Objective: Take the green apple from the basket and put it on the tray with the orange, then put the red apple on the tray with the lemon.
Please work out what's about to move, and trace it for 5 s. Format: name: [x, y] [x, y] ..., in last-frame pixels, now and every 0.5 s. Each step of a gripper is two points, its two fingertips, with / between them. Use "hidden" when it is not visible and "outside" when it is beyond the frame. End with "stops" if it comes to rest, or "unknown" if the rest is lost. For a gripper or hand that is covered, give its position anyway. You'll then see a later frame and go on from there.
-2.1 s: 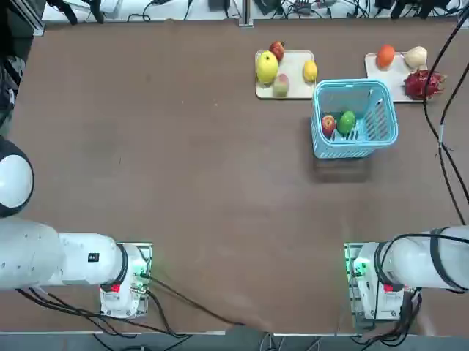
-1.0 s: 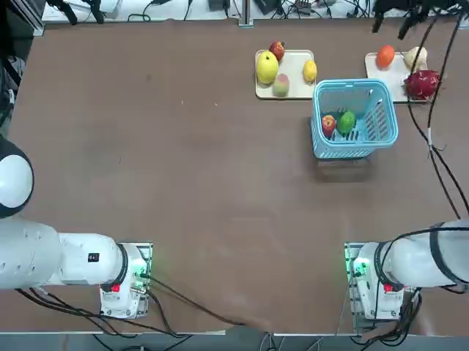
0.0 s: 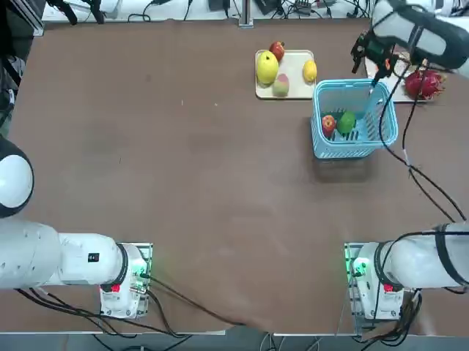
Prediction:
right gripper: [354, 72]/[374, 84] [351, 91]/[369, 105] [347, 104]/[364, 118] [344, 110]/[361, 123] [343, 112]/[359, 125] [341, 113]/[357, 127] [340, 114]/[356, 128] [340, 114]/[356, 128] [340, 115]/[354, 129] [339, 117]/[353, 129] [342, 113]/[356, 127]

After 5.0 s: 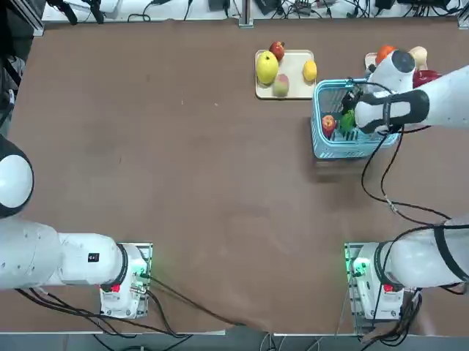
green apple: [349, 121] [359, 116] [379, 95] [395, 66] [398, 53] [393, 65] [391, 76] [390, 79] [389, 80] [389, 80] hidden
right gripper: [342, 113]/[356, 127] [352, 110]/[366, 122] [371, 90]/[386, 103] [387, 61]/[403, 73] [391, 50]/[407, 59] [386, 63]/[401, 70] [384, 72]/[399, 80] [385, 72]/[402, 80] [396, 60]/[418, 67] [378, 55]/[402, 61] [360, 66]/[383, 73]

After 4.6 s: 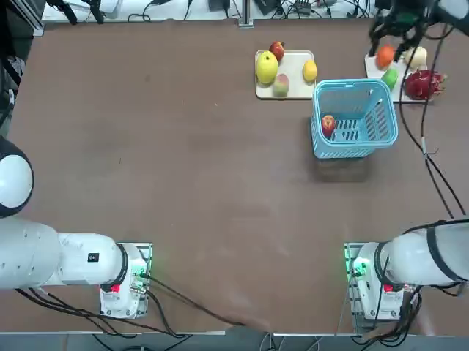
right gripper: [371, 56]/[396, 61] [357, 69]/[379, 78] [342, 83]/[362, 95] [328, 97]/[345, 112] [326, 106]/[342, 120] [325, 112]/[340, 127] [322, 114]/[336, 129] stops

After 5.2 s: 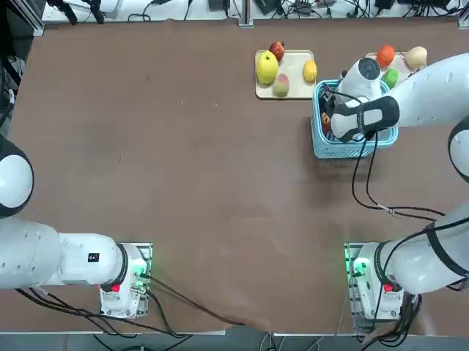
red apple: [327, 124] [327, 124] [332, 124] [342, 121] [356, 105] [357, 74] [341, 48] [319, 50] [309, 60] [303, 69] [299, 77]
right gripper: [322, 116]/[333, 130] [322, 116]/[333, 130] [326, 117]/[339, 130] [335, 114]/[350, 128] [347, 97]/[364, 112] [349, 66]/[366, 81] [333, 39]/[350, 55] [311, 43]/[327, 57] [301, 52]/[316, 66] [296, 63]/[310, 75] [292, 70]/[306, 82]

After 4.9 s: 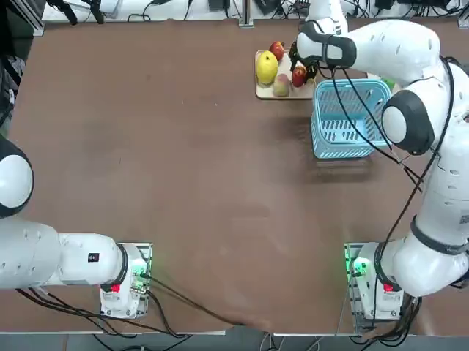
right gripper: [292, 70]/[306, 82] [292, 71]/[306, 82] [292, 68]/[308, 81] [300, 56]/[316, 69] [318, 35]/[337, 45] [347, 25]/[371, 28] [375, 15]/[405, 10] [407, 16]/[437, 16] [421, 21]/[451, 24] [417, 24]/[446, 28] [415, 23]/[443, 26]

